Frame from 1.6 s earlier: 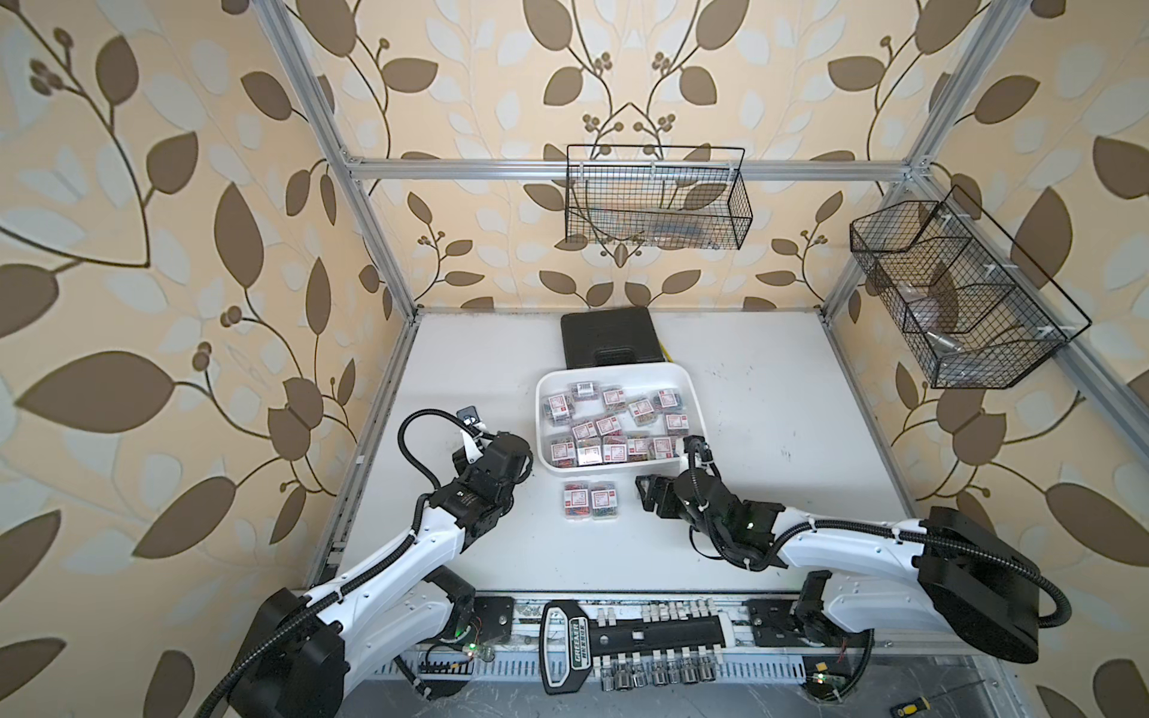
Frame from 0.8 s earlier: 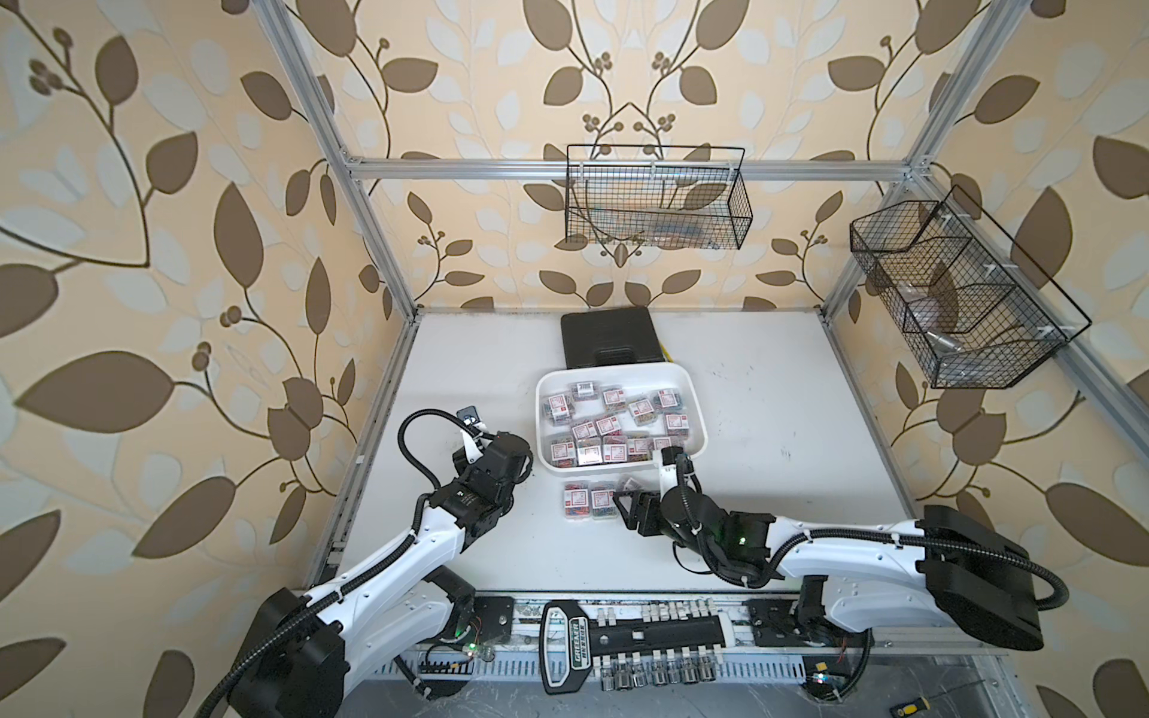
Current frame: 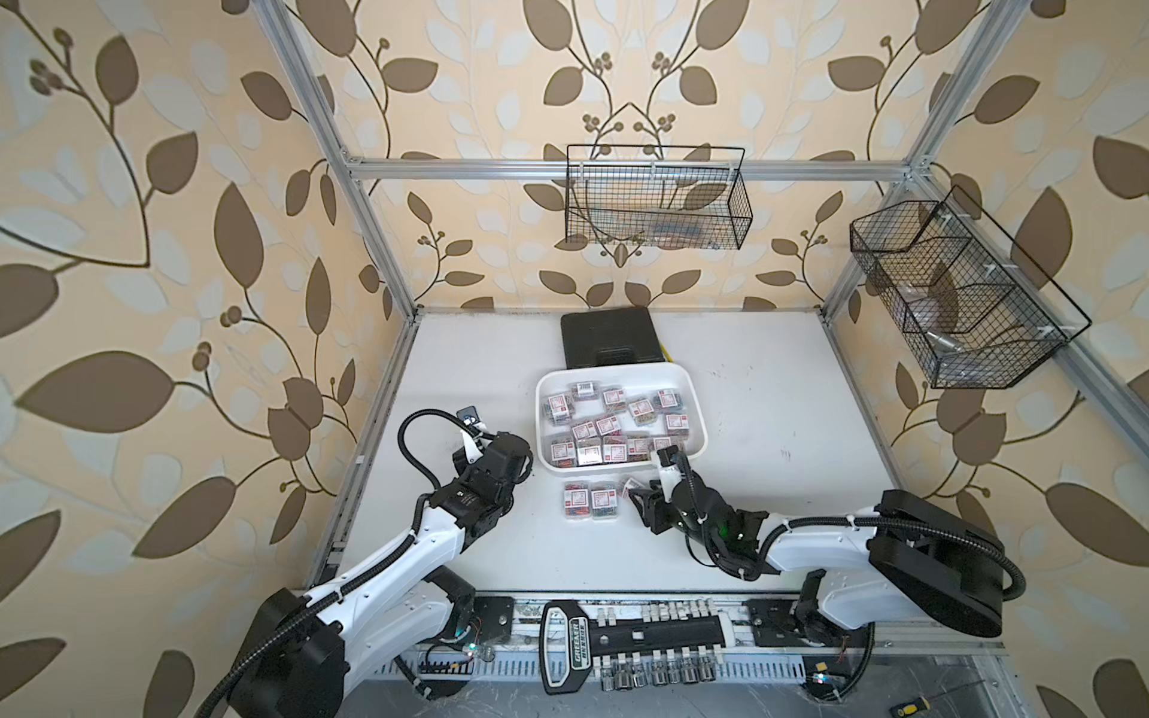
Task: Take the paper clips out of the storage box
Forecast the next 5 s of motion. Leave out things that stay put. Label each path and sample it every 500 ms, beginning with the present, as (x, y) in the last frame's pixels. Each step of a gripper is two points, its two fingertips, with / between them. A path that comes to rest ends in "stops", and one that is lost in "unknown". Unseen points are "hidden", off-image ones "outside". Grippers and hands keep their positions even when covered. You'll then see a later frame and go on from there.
robot's left gripper: (470, 446)/(499, 435) (470, 446)/(499, 435) (470, 446)/(499, 435) (471, 447)/(504, 435) (460, 433)/(500, 419) (443, 470)/(482, 453) (454, 468)/(491, 454) stops
robot's right gripper: (630, 493)/(649, 484) (632, 492)/(643, 488) (638, 498)/(656, 498) (619, 488)/(643, 484) (631, 489)/(645, 488) (641, 495)/(651, 497) (627, 504)/(640, 507) (625, 499)/(644, 504) (632, 499)/(661, 505) (641, 485)/(672, 492) (634, 498)/(657, 500)

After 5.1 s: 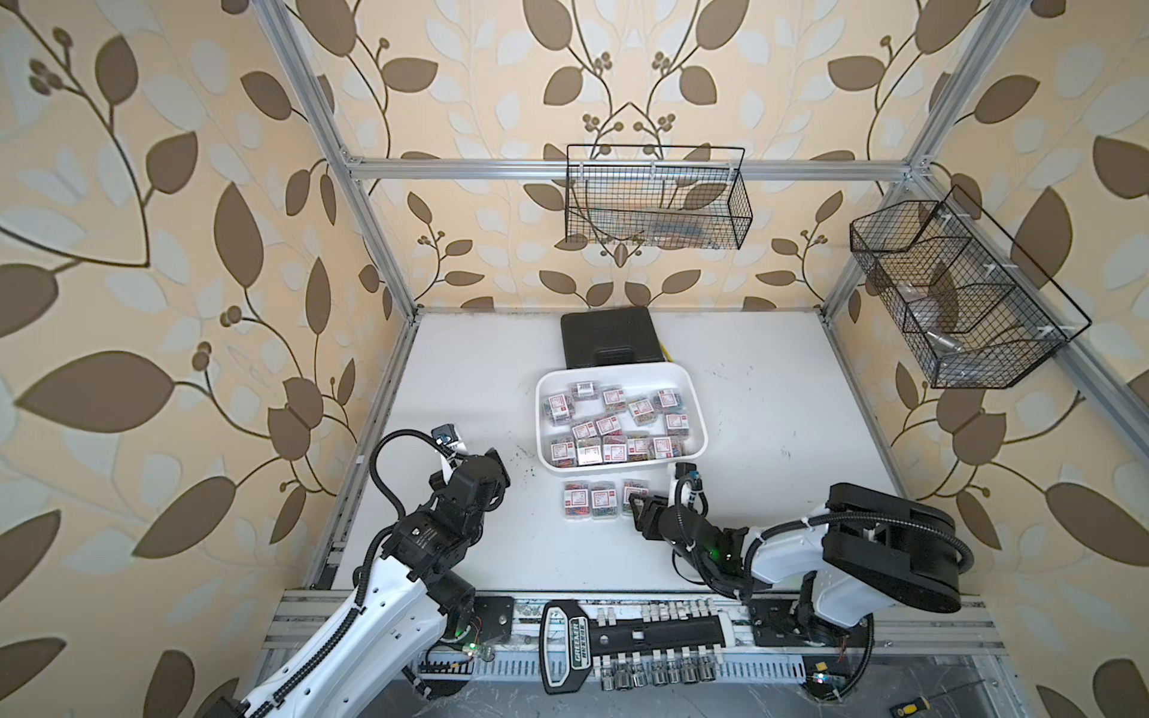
robot's left gripper: (457, 466)/(494, 452) (494, 440)/(527, 429) (550, 416)/(581, 413) (548, 413)/(579, 411) (555, 411)/(583, 412) (547, 410)/(582, 409) (546, 413)/(580, 407) (547, 411)/(576, 405) (550, 403)/(582, 394) (496, 445)/(528, 427) (484, 486)/(514, 465)
robot's right gripper: (631, 497)/(652, 499) (629, 479)/(653, 482) (712, 434)/(742, 444) (750, 431)/(787, 443) stops

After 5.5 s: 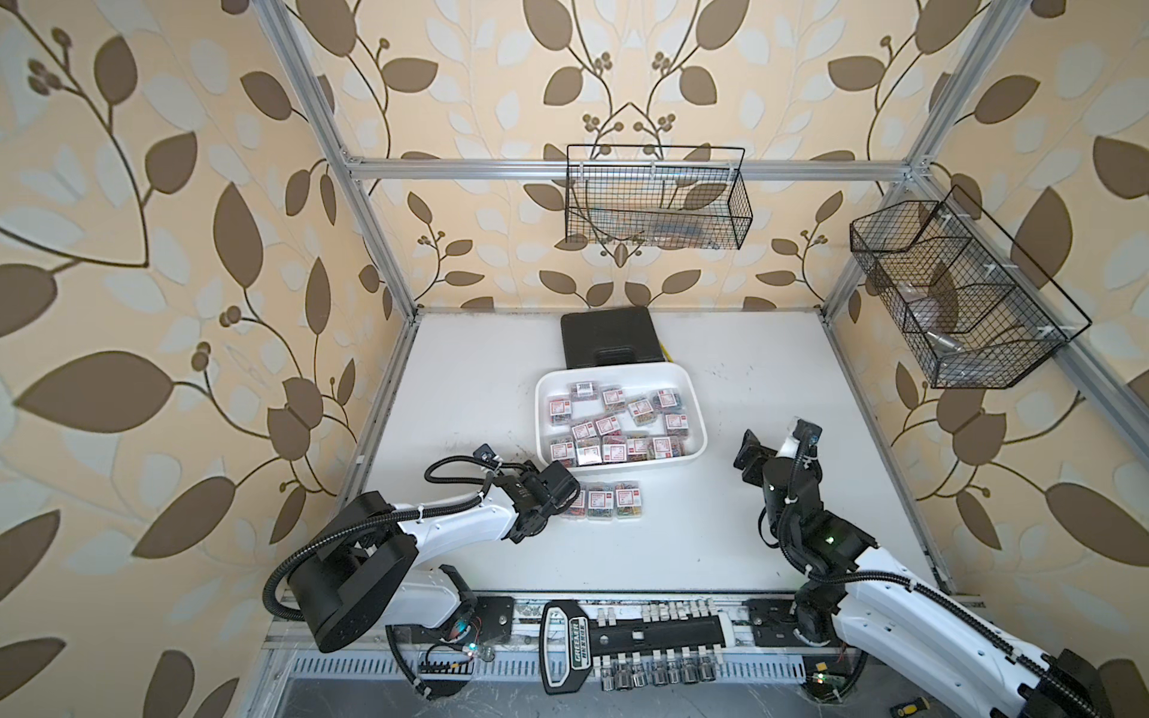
clear box of coloured paper clips: hidden hidden (513, 492) hidden hidden hidden hidden hidden (545, 500) stops
robot's left gripper: (494, 494)/(522, 471) (482, 476)/(513, 452) (481, 465)/(493, 457) (484, 481)/(491, 476) (506, 495)/(510, 493) (511, 492)/(516, 489) (517, 490)/(522, 486) (517, 496)/(526, 488) (503, 510)/(507, 507) (522, 505)/(526, 502) (510, 488)/(531, 473)

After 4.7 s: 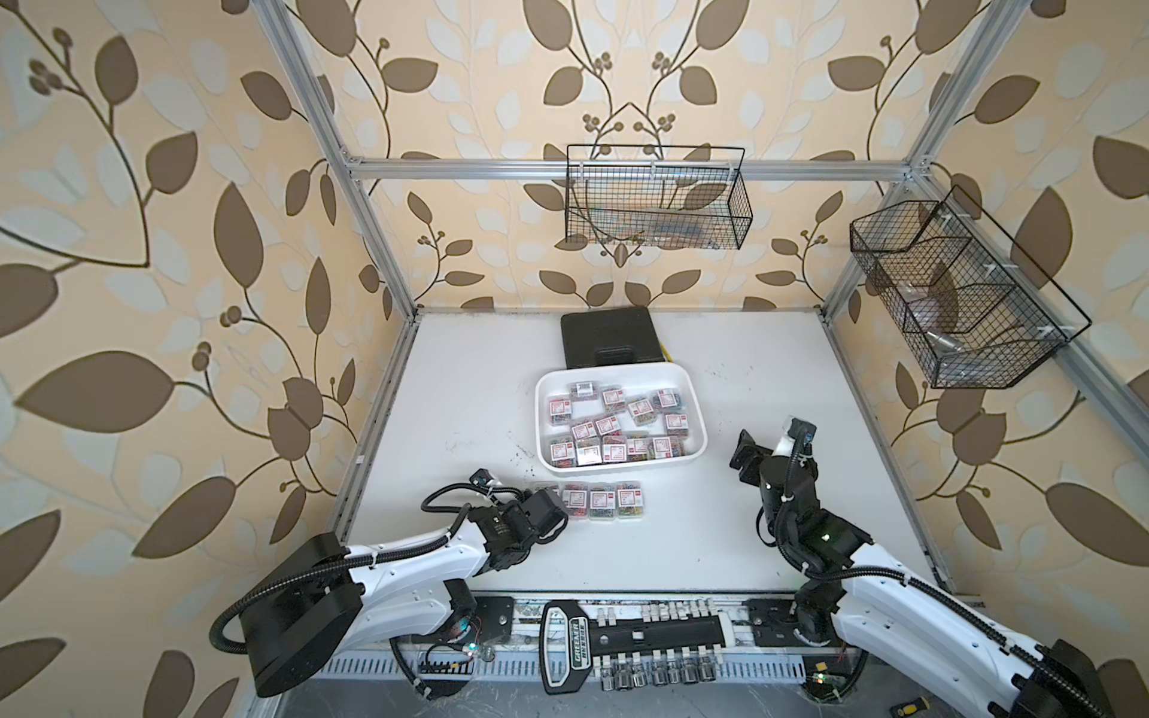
robot's left gripper: (518, 507)/(526, 501) (501, 474)/(530, 461) (513, 435)/(550, 426) (568, 400)/(602, 397) (566, 393)/(601, 391) (570, 388)/(598, 386) (566, 394)/(594, 391) (587, 397)/(620, 393) (601, 435)/(635, 431) (635, 474)/(669, 470) (648, 481)/(680, 477)
robot's right gripper: (743, 433)/(786, 446) (689, 423)/(730, 425) (647, 402)/(687, 403) (745, 400)/(789, 417) (750, 414)/(796, 432) (740, 418)/(786, 432) (735, 417)/(781, 430) (746, 412)/(792, 428) (765, 420)/(808, 440) stops

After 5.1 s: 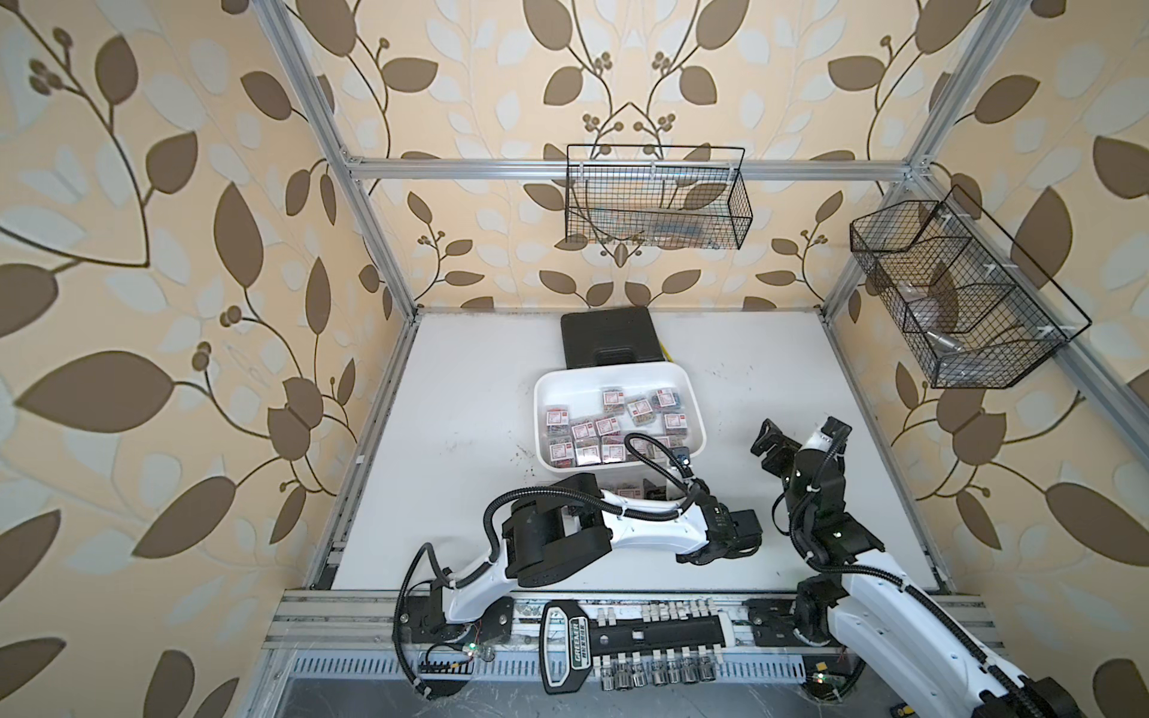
robot's left gripper: (647, 482)/(679, 478) (645, 482)/(676, 478) (646, 484)/(686, 482) (617, 451)/(668, 453) (498, 434)/(546, 423) (461, 438)/(505, 419) stops
robot's right gripper: (766, 422)/(808, 443) (767, 422)/(808, 444) (764, 429)/(805, 452) (723, 448)/(762, 465) (661, 473)/(702, 481) (655, 471)/(689, 481) (659, 482)/(687, 490) (667, 488)/(690, 497) (669, 490)/(686, 498) (672, 489)/(681, 493) (664, 485)/(673, 488)

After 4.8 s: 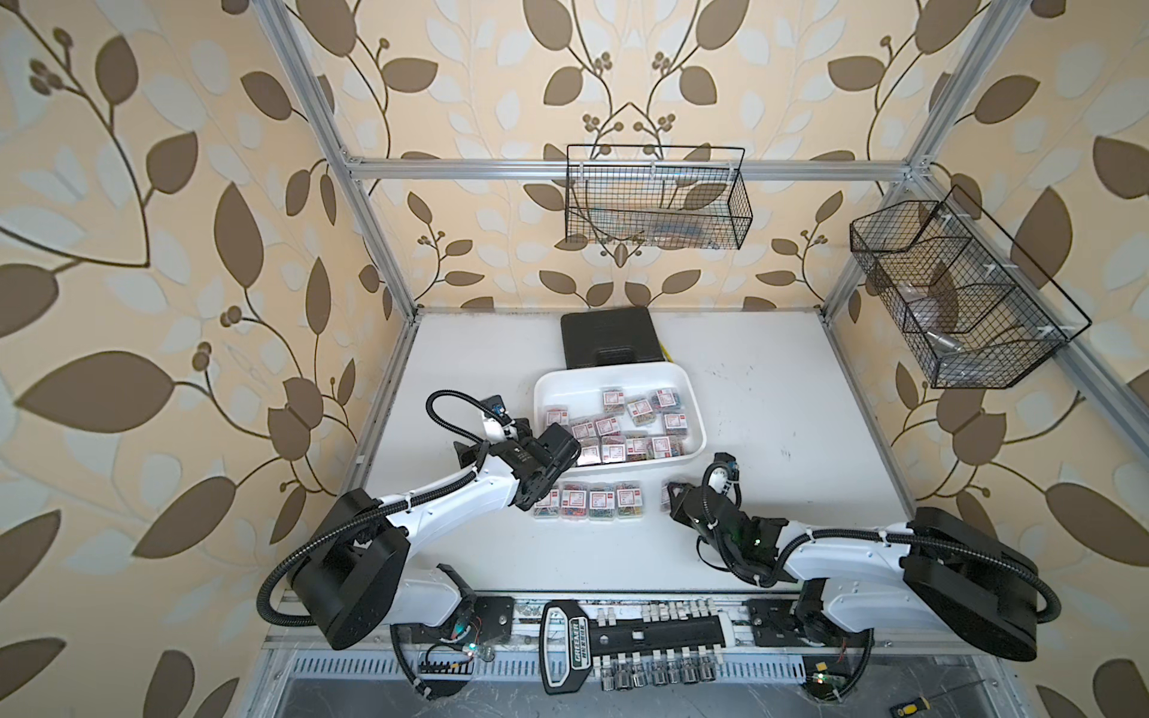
robot's right gripper: (670, 487)/(678, 490) (655, 486)/(663, 490) (651, 482)/(671, 492) (649, 487)/(672, 495) (645, 484)/(668, 490) (663, 431)/(689, 437) (670, 396)/(696, 401) (655, 377)/(676, 379) (653, 392)/(680, 394) (628, 398)/(654, 397) (625, 403)/(646, 400)

